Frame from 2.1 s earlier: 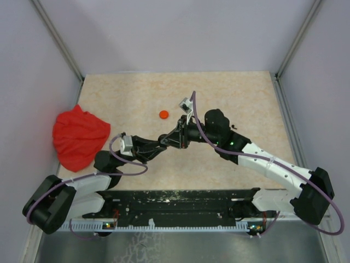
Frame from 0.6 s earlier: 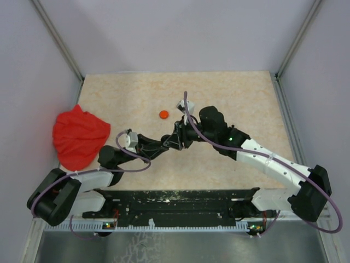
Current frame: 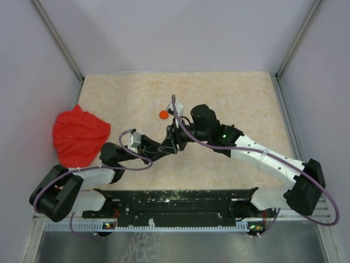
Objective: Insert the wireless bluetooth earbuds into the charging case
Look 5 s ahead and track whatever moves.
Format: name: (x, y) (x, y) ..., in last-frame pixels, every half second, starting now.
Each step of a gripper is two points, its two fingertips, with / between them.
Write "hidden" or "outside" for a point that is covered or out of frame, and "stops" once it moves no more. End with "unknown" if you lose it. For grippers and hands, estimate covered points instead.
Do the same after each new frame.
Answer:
black charging case: (166, 146) (168, 145) (168, 143) (167, 139) (167, 138) (167, 138) (168, 136) (167, 135) (164, 135) (160, 137) (160, 137)
robot's left gripper: (171, 149)/(171, 152) (170, 148)/(171, 151) (170, 146)/(170, 149) (168, 142)/(169, 145) (167, 138)/(168, 142) (168, 138)/(169, 142) (168, 138)/(170, 141) (167, 136)/(169, 139) (164, 140)/(166, 143) (160, 141)/(161, 143) (160, 141)/(161, 144)
robot's right gripper: (158, 148)/(162, 143) (163, 145)/(166, 140) (166, 144)/(168, 142) (167, 140)/(170, 137) (163, 139)/(168, 136) (163, 138)/(170, 134) (164, 135)/(169, 132) (165, 133)/(170, 131) (190, 122)/(197, 120) (223, 123)/(231, 123) (230, 125)/(235, 126)

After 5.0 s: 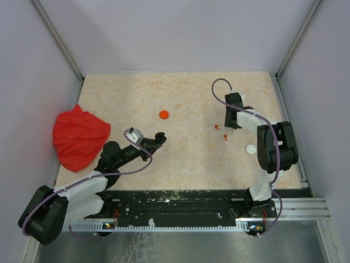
black earbud: (234, 127) (234, 127) hidden hidden hidden hidden (174, 129) (169, 132) (164, 135) stops
robot's left gripper: (160, 141)/(162, 144) (159, 141)/(161, 143) (160, 141)/(162, 144) (161, 142)/(162, 144) (162, 139)/(163, 142) (161, 136)/(163, 140) (163, 136)/(164, 139) stops
robot's right gripper: (230, 126)/(235, 126) (230, 123)/(234, 124) (232, 125)/(235, 125) (231, 127)/(233, 127) (207, 117)/(209, 117) (186, 120)/(187, 120) (172, 128)/(173, 128) (164, 134)/(165, 134) (163, 133)/(164, 133) (163, 133)/(164, 133) (165, 131)/(168, 131)

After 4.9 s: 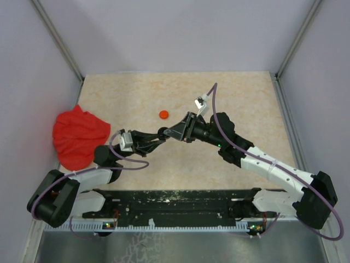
black charging case: (164, 133) (164, 133) (165, 134) (163, 136) (160, 139) (158, 141) stops
black earbud: (165, 134) (172, 148) (183, 171) (192, 196) (192, 197) (192, 197) (192, 197) (193, 197) (193, 196) (190, 188) (193, 176)
robot's left gripper: (164, 135)/(165, 139) (165, 136)/(166, 139) (166, 138)/(167, 141) (162, 139)/(164, 142) (159, 142)/(161, 145) (157, 144)/(159, 146) stops
robot's right gripper: (164, 131)/(167, 132) (166, 131)/(170, 131) (169, 133)/(173, 133) (182, 139)/(188, 138) (188, 160)/(193, 158) (192, 188)/(195, 185) (190, 194)/(193, 192) (190, 196)/(193, 194) (192, 196)/(193, 195) (188, 184)/(189, 183) (189, 173)/(191, 171)

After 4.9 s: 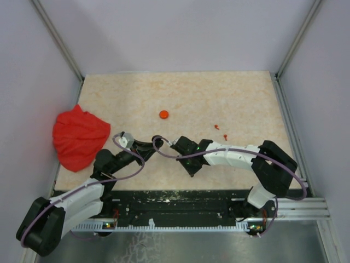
black earbud: (192, 176) (194, 177) (195, 177) (197, 176) (199, 174) (199, 174) (199, 174) (197, 169) hidden (165, 130) (161, 135)
robot's left gripper: (156, 144)/(158, 147) (156, 144)/(158, 147) (156, 144)/(158, 147) (156, 144)/(158, 147) (156, 144)/(158, 147) (157, 145)/(158, 147) (157, 145)/(159, 148) (158, 145)/(159, 148) (160, 142)/(161, 145) (162, 140)/(163, 143) (161, 139)/(163, 142)
robot's right gripper: (190, 173)/(191, 172) (192, 173)/(196, 169) (194, 176)/(199, 172) (199, 174)/(204, 171) (197, 169)/(202, 166) (195, 172)/(199, 169) (196, 172)/(198, 171) (192, 161)/(195, 160) (177, 136)/(180, 135) (165, 127)/(167, 126) (161, 133)/(164, 132)

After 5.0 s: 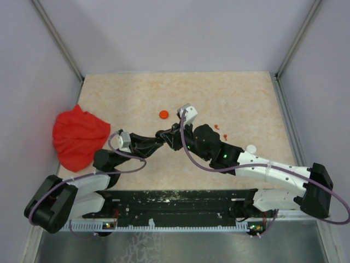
black charging case: (161, 136) (160, 136) (160, 136) (162, 136) (162, 136) (164, 139) (166, 144) stops
robot's left gripper: (161, 139)/(163, 142) (161, 139)/(162, 142) (162, 139)/(163, 142) (162, 139)/(163, 142) (162, 139)/(163, 142) (163, 141)/(164, 144) (166, 147)/(166, 150) (166, 149)/(166, 152) (166, 145)/(166, 149) stops
robot's right gripper: (161, 133)/(163, 132) (160, 134)/(163, 132) (160, 135)/(164, 132) (161, 137)/(167, 133) (163, 136)/(171, 131) (167, 135)/(174, 130) (164, 144)/(169, 137) (165, 148)/(168, 141) (167, 152)/(168, 145) (170, 147)/(172, 139) (168, 150)/(169, 145)

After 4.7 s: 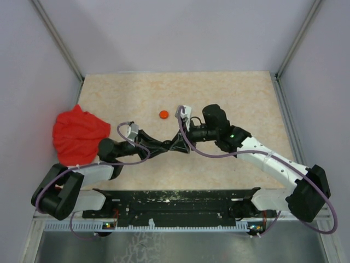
black charging case: (167, 145) (168, 147) (168, 145) (178, 141) (203, 143) (224, 153) (236, 160) (241, 163) stops
robot's left gripper: (167, 145)/(167, 148) (167, 147)/(167, 150) (166, 143)/(166, 151) (159, 134)/(164, 149) (143, 126)/(155, 138) (138, 122)/(153, 132) (131, 123)/(147, 130) (129, 124)/(146, 131) (136, 123)/(153, 129) (151, 112)/(166, 116) (156, 105)/(167, 110)
robot's right gripper: (169, 148)/(171, 142) (168, 151)/(168, 147) (168, 151)/(168, 148) (174, 141)/(176, 138) (206, 142)/(209, 141) (226, 152)/(229, 153) (236, 160)/(239, 163) (238, 150)/(249, 165) (236, 135)/(253, 144) (237, 132)/(256, 137) (236, 132)/(254, 136)

